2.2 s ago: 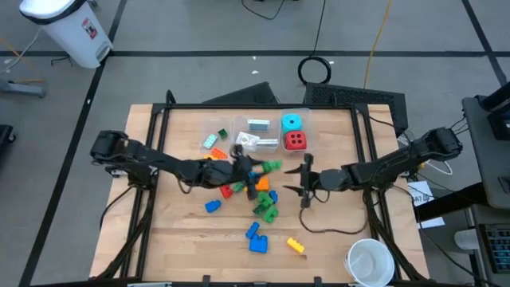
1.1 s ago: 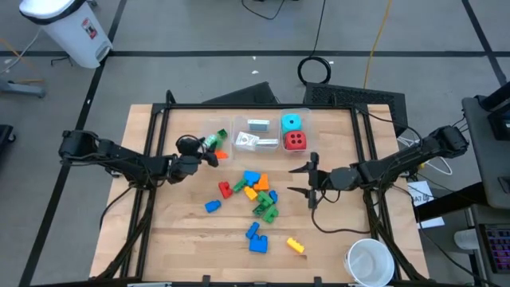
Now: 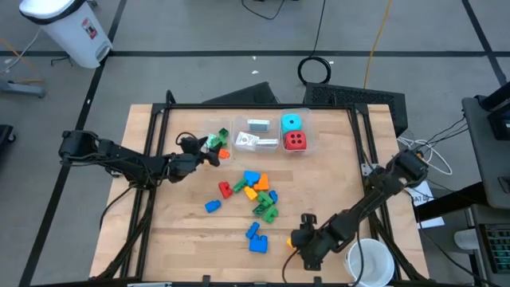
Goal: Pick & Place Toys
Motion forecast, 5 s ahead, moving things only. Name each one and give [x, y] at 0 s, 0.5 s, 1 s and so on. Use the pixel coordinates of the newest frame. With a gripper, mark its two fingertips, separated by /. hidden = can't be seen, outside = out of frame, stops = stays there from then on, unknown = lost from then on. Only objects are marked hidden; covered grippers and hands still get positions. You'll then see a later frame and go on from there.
long yellow toy block: [296, 245] [293, 242] [280, 220] [269, 182] [269, 173] [268, 175] [265, 177] [260, 172] [240, 158] [219, 144] [210, 140]
robot's left gripper: [209, 137]/[222, 142] [216, 144]/[227, 150] [221, 149]/[231, 156] [234, 156]/[239, 168] [255, 158]/[263, 175] [267, 168]/[269, 183] [266, 169]/[268, 181] [264, 166]/[265, 170] [218, 133]/[222, 136] [206, 131]/[216, 136] [209, 134]/[222, 141]
robot's right gripper: [298, 253]/[297, 240] [298, 247]/[297, 239] [287, 225]/[286, 222] [269, 181]/[269, 179] [268, 175]/[267, 172] [267, 176]/[267, 174] [264, 180]/[263, 178] [265, 178]/[265, 172] [277, 180]/[277, 166] [271, 185]/[272, 172] [272, 196]/[273, 183]

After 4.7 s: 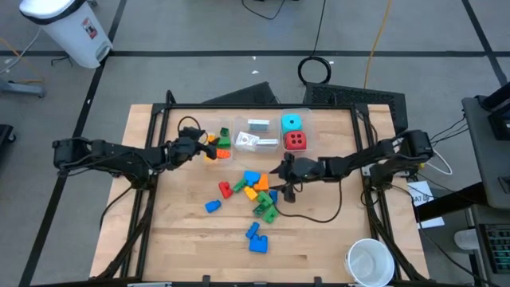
small blue toy block: [273, 196] [276, 192] [280, 189] [283, 190] [282, 187] [274, 183] [273, 182] [270, 182] [261, 173] [228, 145] [222, 146]
robot's left gripper: [206, 131]/[220, 138] [209, 135]/[222, 141] [209, 134]/[222, 141] [210, 136]/[223, 142] [221, 142]/[230, 152] [245, 160]/[249, 178] [269, 170]/[271, 190] [269, 173]/[271, 187] [265, 171]/[266, 176] [223, 140]/[227, 144] [210, 136]/[218, 141]
robot's right gripper: [269, 186]/[269, 174] [273, 198]/[274, 186] [276, 192]/[278, 180] [281, 194]/[281, 185] [281, 186]/[281, 185] [272, 184]/[272, 183] [271, 182]/[271, 181] [267, 183]/[267, 181] [268, 183]/[268, 179] [275, 185]/[276, 177] [272, 188]/[273, 178]

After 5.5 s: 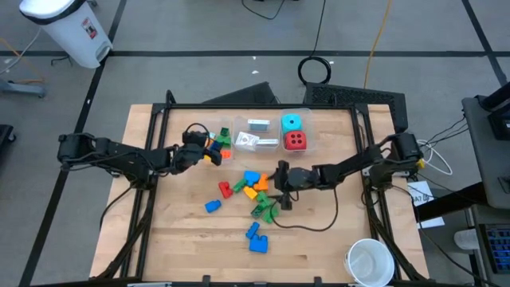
orange toy block: [261, 183] [277, 175] [292, 167] [292, 175] [290, 180] [287, 187] [292, 178] [280, 169] [280, 168] [280, 168] [271, 165]
robot's left gripper: [210, 133]/[224, 142] [211, 134]/[224, 142] [213, 135]/[225, 144] [214, 136]/[226, 145] [214, 136]/[226, 145] [214, 136]/[226, 144] [217, 138]/[228, 147] [246, 155]/[251, 168] [272, 160]/[278, 173] [284, 162]/[291, 175] [286, 167]/[288, 173]
robot's right gripper: [265, 196]/[265, 181] [285, 196]/[285, 185] [284, 180]/[287, 168] [293, 176]/[297, 166] [288, 191]/[288, 179] [286, 195]/[287, 181] [292, 189]/[292, 178] [276, 175]/[277, 164] [276, 174]/[278, 163] [276, 174]/[278, 164] [273, 183]/[275, 168]

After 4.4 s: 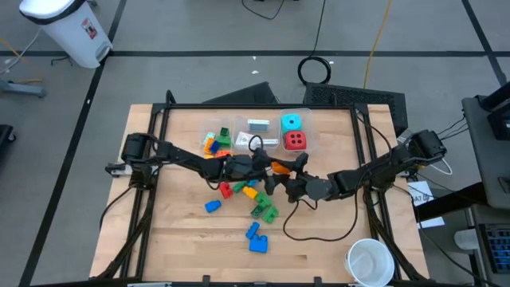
orange toy block: [280, 167] [277, 169] [247, 147] [218, 140] [223, 146] stops
green toy block: [263, 200] [263, 200] [263, 200] [263, 200] [263, 200] [263, 200] [263, 198] [264, 194] [264, 193] [266, 187] [268, 175]
robot's left gripper: [282, 161]/[289, 174] [287, 167]/[289, 173] [256, 144]/[259, 149] [216, 133]/[221, 135] [211, 131]/[226, 138] [213, 131]/[225, 136] [213, 130]/[225, 136] [215, 132]/[227, 138] [216, 132]/[227, 139] [223, 137]/[232, 144] [239, 153]/[243, 161]
robot's right gripper: [276, 174]/[278, 163] [274, 181]/[275, 169] [278, 175]/[285, 159] [275, 178]/[281, 162] [271, 190]/[274, 172] [270, 201]/[271, 184] [263, 207]/[265, 191] [267, 198]/[269, 187] [267, 197]/[268, 189] [270, 195]/[269, 189] [271, 174]/[271, 167]

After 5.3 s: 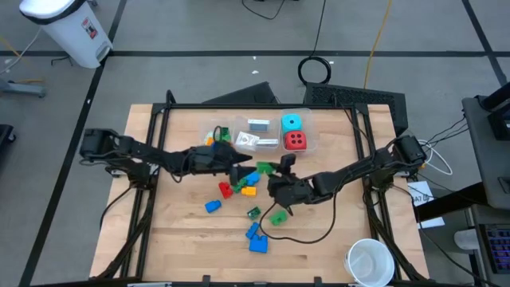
green toy block: [265, 168] [259, 169] [258, 165] [257, 163] [254, 147] [219, 132] [217, 135] [214, 137] stops
green toy block: [278, 218] [278, 218] [278, 218] [278, 218] [278, 218] [278, 218] [278, 218] [278, 218] [277, 216] [267, 203] [246, 184]
robot's left gripper: [252, 158]/[256, 168] [258, 159]/[262, 169] [259, 161]/[261, 167] [260, 161]/[261, 165] [255, 147]/[257, 151] [220, 133]/[224, 135] [208, 133]/[216, 135] [210, 135]/[221, 139] [211, 133]/[221, 137] [214, 135]/[223, 139] [225, 140]/[229, 147]
robot's right gripper: [268, 170]/[269, 164] [261, 171]/[263, 165] [260, 170]/[262, 164] [260, 170]/[262, 164] [268, 171]/[271, 165] [274, 173]/[278, 166] [269, 177]/[271, 169] [274, 213]/[271, 198] [279, 223]/[274, 210] [276, 215]/[273, 209] [271, 200]/[271, 199]

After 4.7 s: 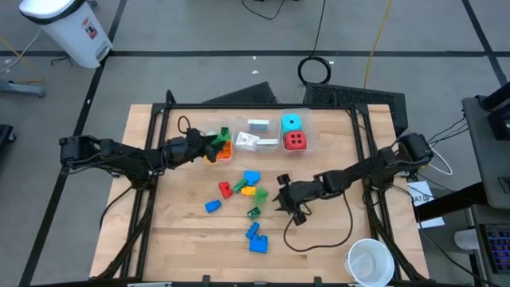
green toy block: [261, 196] [236, 176] [235, 176] [235, 176] [235, 176] [232, 175] [232, 175] [232, 175] hidden hidden hidden
large blue toy block: [252, 178] [252, 178] [252, 178] [252, 177] [251, 177] [253, 173] [257, 177] [257, 182] [257, 183] [248, 171] [232, 153]
robot's left gripper: [218, 136]/[226, 141] [226, 141]/[230, 148] [226, 142]/[230, 149] [226, 143]/[230, 150] [226, 143]/[230, 150] [226, 143]/[230, 150] [232, 152]/[233, 160] [254, 171]/[254, 183] [263, 178]/[263, 189] [259, 169]/[260, 174] [221, 134]/[225, 136]
robot's right gripper: [274, 209]/[272, 203] [268, 192]/[268, 191] [254, 185]/[255, 171] [252, 185]/[253, 172] [253, 182]/[253, 177] [253, 180]/[253, 180] [259, 182]/[259, 182] [258, 186]/[258, 186] [257, 189]/[257, 188] [261, 184]/[261, 179] [269, 184]/[270, 174]

